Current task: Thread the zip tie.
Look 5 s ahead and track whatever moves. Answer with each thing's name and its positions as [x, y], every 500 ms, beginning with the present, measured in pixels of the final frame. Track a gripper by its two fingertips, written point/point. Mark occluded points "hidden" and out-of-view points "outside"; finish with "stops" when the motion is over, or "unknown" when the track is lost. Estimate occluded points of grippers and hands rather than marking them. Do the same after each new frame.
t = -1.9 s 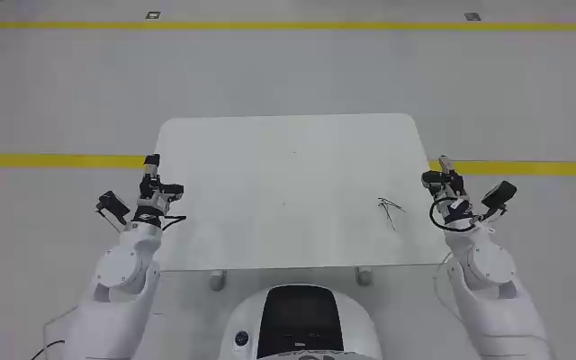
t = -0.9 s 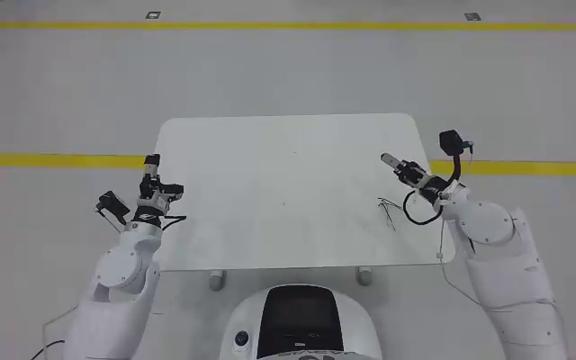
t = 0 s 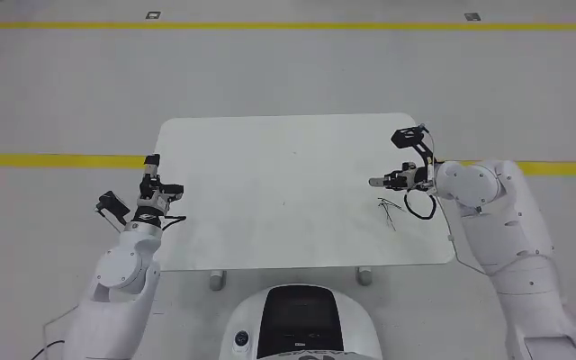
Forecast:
robot's right gripper: [367, 184]/[404, 173] [364, 215]/[396, 182] [364, 217]/[394, 184] [368, 220]/[396, 188] [372, 218]/[401, 187] [374, 219]/[402, 189] [376, 218]/[405, 189] [385, 213]/[402, 198] [389, 207]/[391, 205] [386, 205]/[390, 200] [386, 205]/[390, 200]

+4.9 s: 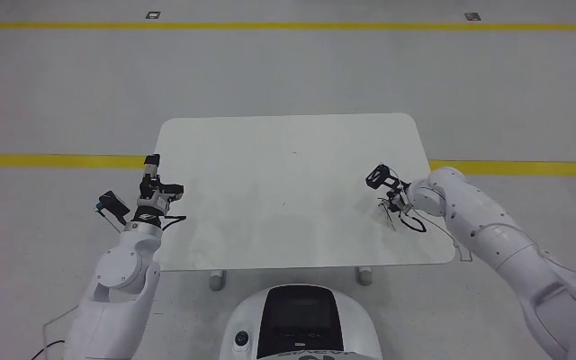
black zip tie: [390, 202] [390, 202] [391, 200] [388, 195] [386, 191] [378, 187] [369, 183] [368, 177] [367, 169] [371, 162] [368, 160]
robot's left gripper: [175, 186]/[153, 155] [175, 186]/[153, 155] [175, 186]/[153, 155] [175, 186]/[153, 155] [175, 186]/[153, 155] [175, 186]/[153, 155] [175, 186]/[153, 155] [194, 183]/[201, 176] [221, 176]/[255, 194] [241, 185]/[282, 217] [292, 199]/[328, 254]
robot's right gripper: [386, 205]/[390, 200] [386, 204]/[390, 200] [388, 201]/[389, 201] [392, 196]/[392, 196] [392, 196]/[392, 196] [372, 185]/[372, 185] [367, 185]/[367, 185] [365, 173]/[365, 174] [363, 167]/[364, 167] [367, 162]/[367, 162] [360, 159]/[360, 160]

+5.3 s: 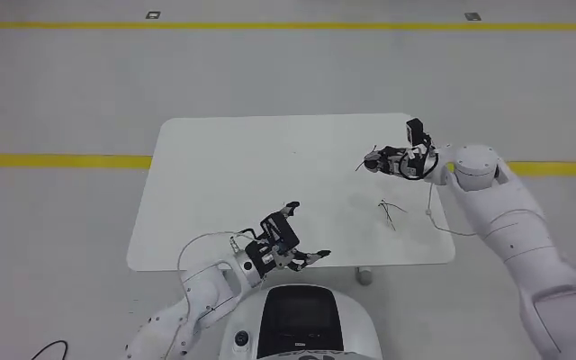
black zip tie: [365, 159] [360, 163] [357, 167] [348, 173] [346, 179] [350, 183] [348, 184] [346, 186] [343, 188] [342, 190] [341, 193]
robot's left gripper: [293, 200]/[329, 254] [314, 190]/[334, 249] [317, 188]/[337, 244] [319, 179]/[337, 234] [327, 176]/[342, 232] [331, 177]/[343, 232] [332, 174]/[344, 230] [337, 183]/[344, 221] [336, 186]/[342, 214] [339, 192]/[342, 207] [340, 199]/[340, 201]
robot's right gripper: [363, 157]/[363, 158] [356, 163]/[356, 163] [355, 164]/[355, 165] [346, 171]/[346, 171] [343, 178]/[343, 179] [345, 184]/[345, 184] [343, 184]/[343, 184] [342, 186]/[342, 186] [339, 190]/[339, 190] stops

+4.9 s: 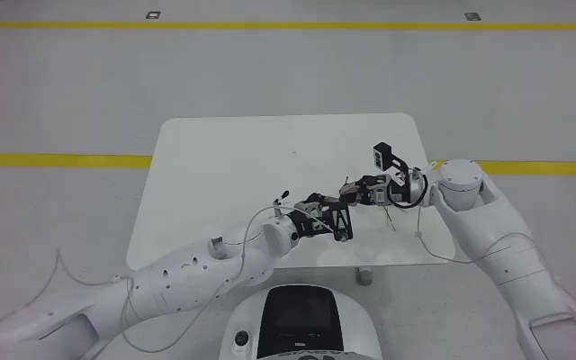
black zip tie: [341, 193] [343, 196] [345, 200] [339, 207] [333, 210] [331, 204] [331, 197] [335, 200] [338, 204] stops
robot's left gripper: [340, 197]/[341, 202] [341, 200]/[341, 201] [344, 205]/[344, 206] [335, 208]/[335, 209] [331, 204]/[331, 204] [329, 203]/[329, 203] [320, 194]/[320, 193] [325, 202]/[325, 202] stops
robot's right gripper: [338, 192]/[338, 192] [337, 190]/[339, 198] [352, 169]/[359, 205] [352, 170]/[360, 203] [370, 186]/[370, 213] [371, 193]/[367, 214] [371, 198]/[359, 212] [373, 188]/[353, 205] [379, 187]/[350, 208] [362, 193]/[348, 205] [358, 200]/[351, 205]

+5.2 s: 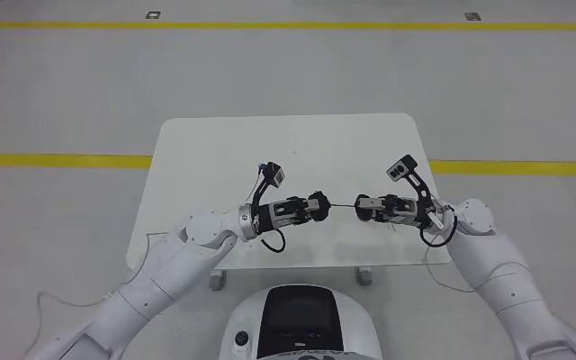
black zip tie: [344, 205] [346, 206] [349, 204] [353, 202] [344, 213] [340, 214] [337, 215] [336, 216] [334, 218] stops
robot's left gripper: [329, 203]/[329, 203] [329, 203]/[329, 203] [329, 206]/[329, 200] [327, 220]/[328, 204] [332, 226]/[336, 211] [339, 229]/[339, 212] [340, 227]/[338, 208] [338, 227]/[340, 210] [343, 223]/[346, 217] [344, 223]/[345, 221] [344, 223]/[345, 222]
robot's right gripper: [358, 203]/[353, 206] [356, 207]/[355, 207] [362, 203]/[361, 204] [364, 201]/[363, 201] [357, 207]/[357, 208] [350, 212]/[349, 213] [346, 212]/[346, 213] [343, 216]/[343, 216] stops

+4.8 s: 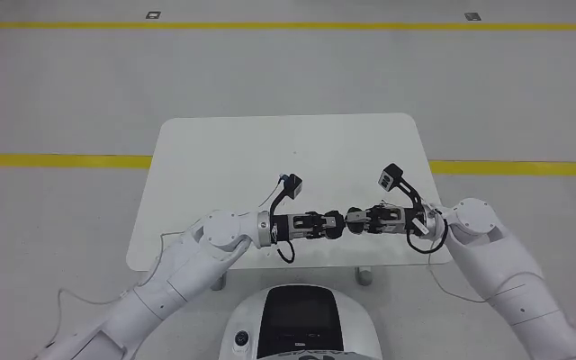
black zip tie: [332, 219] [330, 221] [329, 221] [328, 221] [321, 208] [317, 205] stops
robot's left gripper: [344, 223]/[345, 222] [344, 223]/[345, 223] [344, 223]/[344, 223] [342, 221]/[343, 221] [335, 208]/[335, 207] [331, 204]/[331, 204] stops
robot's right gripper: [344, 219]/[344, 219] [342, 221]/[342, 222] [344, 219]/[344, 221] [365, 196]/[355, 219] [366, 196]/[356, 220] [366, 196]/[356, 220] [362, 206]/[395, 220] [370, 199]/[406, 212] [377, 201]/[419, 209] [374, 209]/[419, 211] [371, 217]/[415, 211]

